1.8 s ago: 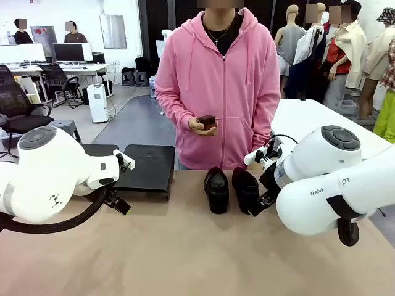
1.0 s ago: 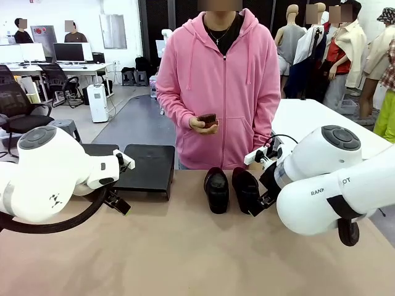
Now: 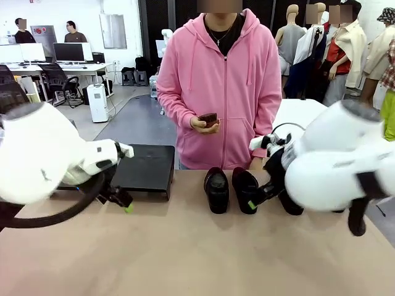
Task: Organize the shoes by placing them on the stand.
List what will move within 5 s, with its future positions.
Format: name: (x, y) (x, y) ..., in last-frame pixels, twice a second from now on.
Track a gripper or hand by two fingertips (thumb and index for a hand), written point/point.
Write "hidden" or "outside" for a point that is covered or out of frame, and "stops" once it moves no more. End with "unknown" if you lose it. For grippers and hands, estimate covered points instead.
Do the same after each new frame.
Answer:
black leather shoe: (289, 191) (289, 191) (289, 191) (289, 191) (283, 177) (248, 143) (231, 135) (225, 135) (226, 134) (228, 134) (230, 133)
brown shoe brush: (209, 120) (209, 120) (210, 121) (213, 121) (215, 121) (205, 119) (201, 116) (211, 117) (208, 116) (202, 114) (196, 112)
hand on the left: (206, 124)/(219, 121) (207, 124)/(220, 121) (208, 125)/(221, 122) (210, 125)/(223, 123) (211, 125)/(224, 123) (201, 123)/(214, 121) (197, 117)/(209, 119) (208, 118)/(220, 112) (205, 117)/(218, 112) (199, 114)/(211, 114) (192, 112)/(204, 117)
hand on the right: (249, 169)/(254, 174) (249, 169)/(254, 174) (257, 158)/(258, 164) (283, 170)/(290, 182) (292, 169)/(303, 182) (259, 133)/(265, 150) (240, 125)/(245, 145) (235, 125)/(240, 146) (236, 124)/(240, 145) (238, 123)/(243, 144) (241, 123)/(245, 143)
robot's left gripper: (128, 209)/(106, 200) (78, 177)/(54, 174) (51, 173)/(26, 170) (55, 174)/(29, 172) stops
robot's right gripper: (275, 193)/(253, 204) (346, 172)/(320, 180) (380, 169)/(351, 175) (375, 170)/(346, 177) (349, 161)/(320, 169) (311, 149)/(286, 154) outside/(387, 173) (391, 170)/(363, 163) (290, 139)/(263, 138) (349, 149)/(323, 147) (390, 176)/(362, 172)

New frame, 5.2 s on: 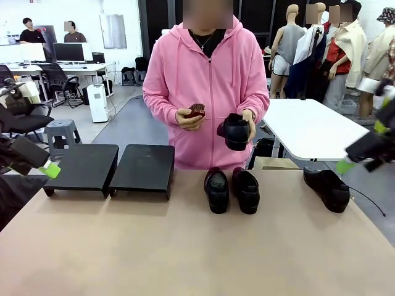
black leather shoe: (235, 131) (275, 148) (291, 185) (292, 188) (293, 192) stops
brown shoe brush: (195, 112) (196, 121) (198, 123) (198, 120) (199, 117) (196, 116) (194, 115) (195, 116) (194, 116) (199, 117) (204, 117)
hand on the left: (191, 112)/(204, 117) (192, 122)/(202, 126) (194, 123)/(206, 128) (195, 121)/(207, 125) (196, 118)/(207, 122) (193, 117)/(205, 120) (190, 116)/(202, 120) (191, 117)/(203, 121) (191, 117)/(203, 121) (197, 119)/(208, 123) (202, 119)/(212, 123)
hand on the right: (245, 120)/(249, 141) (288, 136)/(296, 154) (305, 177)/(310, 195) (272, 171)/(277, 181) (239, 165)/(243, 168) (243, 168)/(248, 173) (242, 169)/(248, 173) (243, 170)/(249, 174) (246, 169)/(251, 173) (267, 152)/(272, 159) (301, 162)/(308, 172)
robot's right gripper: (366, 170)/(339, 169) (328, 152)/(303, 153) outside outside (326, 138)/(303, 140) (242, 150)/(220, 152) (236, 150)/(213, 152) (236, 177)/(213, 177) (238, 181)/(214, 180) (234, 188)/(217, 187) (227, 191)/(222, 190)

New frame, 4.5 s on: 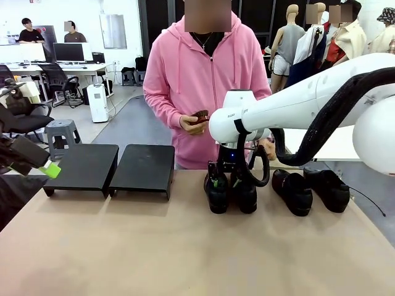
black leather shoe: (217, 190) (215, 190) (214, 190) (216, 192) (219, 194) (222, 197) (188, 216) (143, 240) (137, 244) (140, 245) (141, 245)
brown shoe brush: (199, 117) (204, 117) (208, 117) (211, 118) (213, 118) (215, 119) (215, 120) (214, 120) (211, 120) (209, 120) (205, 119)
hand on the left: (197, 119)/(208, 123) (202, 119)/(212, 123) (206, 119)/(215, 123) (209, 119)/(218, 124) (212, 119)/(221, 124) (214, 120)/(224, 125) (213, 120)/(223, 125) (211, 121)/(222, 126) (208, 121)/(220, 126) (206, 121)/(217, 125) (201, 120)/(214, 124)
hand on the right: (267, 152)/(272, 159) (301, 162)/(308, 172) (334, 172)/(343, 185) (346, 178)/(355, 190) (343, 181)/(352, 190) (341, 184)/(348, 191) (341, 183)/(349, 189) (342, 181)/(350, 187) outside outside outside
robot's right gripper: (234, 188)/(217, 187) (227, 191)/(222, 190) (224, 191)/(223, 191) (226, 179)/(225, 179) (239, 190)/(237, 190) (237, 192)/(236, 193) (173, 239)/(171, 239) (143, 251)/(141, 251) (150, 242)/(142, 241) (164, 237)/(140, 233) (176, 235)/(142, 234)

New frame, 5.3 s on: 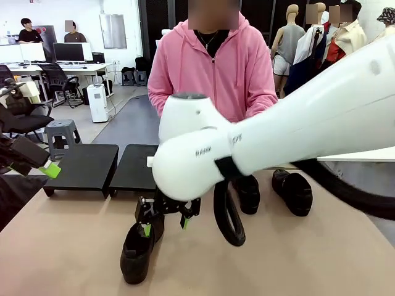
black leather shoe: hidden hidden hidden (227, 131) (232, 130) (240, 129) (246, 126) (242, 123) (237, 123) (235, 120) (235, 119)
brown shoe brush: hidden (196, 120) (197, 117) (199, 114) (211, 112) (230, 111) (239, 109) (233, 106) (228, 105) (228, 103) (226, 102)
hand on the left: outside (191, 121)/(203, 125) (194, 118)/(205, 122) (196, 114)/(207, 119) (208, 112)/(219, 114) (225, 111)/(238, 106) (234, 109)/(248, 103) (228, 107)/(242, 100) (223, 106)/(237, 100) (224, 103)/(236, 96) (222, 101)/(234, 94)
hand on the right: outside outside outside (237, 119)/(242, 138) (242, 120)/(246, 140) (250, 122)/(253, 142) (258, 120)/(261, 140) (254, 117)/(257, 138) (248, 116)/(252, 137) (245, 113)/(249, 134) (246, 112)/(249, 133)
robot's left gripper: (55, 173)/(30, 170) (55, 173)/(30, 170) (55, 173)/(30, 170) (55, 173)/(30, 170) (55, 173)/(30, 170) (55, 173)/(30, 170) (55, 173)/(30, 170) (55, 173)/(30, 170) (63, 172)/(37, 167) (170, 223)/(136, 213) (173, 217)/(140, 212)
robot's right gripper: (181, 228)/(146, 232) (218, 204)/(186, 206) (189, 230)/(155, 234) (198, 215)/(165, 221) (317, 196)/(292, 182) (365, 206)/(350, 177) (364, 209)/(348, 180) stops

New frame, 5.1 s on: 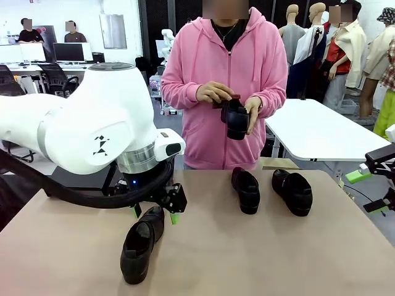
black leather shoe: (141, 245) (141, 245) (142, 245) (144, 246) (145, 247) (147, 245) (135, 208) (120, 204) (99, 182) (74, 148) (65, 140)
black leather shoe: (235, 119) (237, 119) (239, 120) (239, 120) (240, 121) (243, 120) (243, 118) (238, 117) stops
hand on the right: (246, 112)/(249, 133) (248, 113)/(251, 134) (249, 114)/(253, 134) (250, 114)/(254, 134) (252, 114)/(255, 134) (254, 112)/(259, 133) (255, 110)/(260, 131) (250, 110)/(254, 129) stops
robot's left gripper: (175, 220)/(141, 214) (167, 234)/(134, 230) (170, 254)/(140, 253) (172, 250)/(149, 249) (164, 252)/(155, 251) (160, 248)/(159, 248) (136, 215)/(134, 214) (124, 214)/(122, 213) (121, 205)/(120, 205) (73, 148)/(72, 148) (77, 143)/(76, 143)

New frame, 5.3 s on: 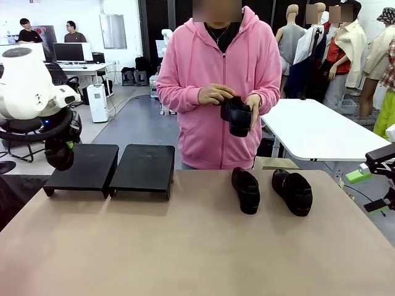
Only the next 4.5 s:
black leather shoe: (63, 141) (65, 149) (65, 156) stops
brown shoe brush: (226, 100) (226, 99) (226, 99) (224, 100) (223, 102) (223, 102) (222, 102) (218, 99) (206, 98) (201, 102)
hand on the left: (223, 100)/(236, 94) (222, 100)/(234, 92) (221, 100)/(233, 92) (220, 101)/(232, 93) (219, 102)/(231, 94) (219, 102)/(230, 94) (218, 102)/(230, 94) (215, 100)/(222, 91) (204, 99)/(209, 98) (197, 102)/(210, 109)
robot's left gripper: (70, 146)/(69, 146) (71, 155)/(70, 155) (74, 157)/(68, 156) (82, 154)/(64, 152) (70, 143)/(43, 143) (39, 139)/(17, 159) (30, 147)/(15, 179) (30, 147)/(13, 177) stops

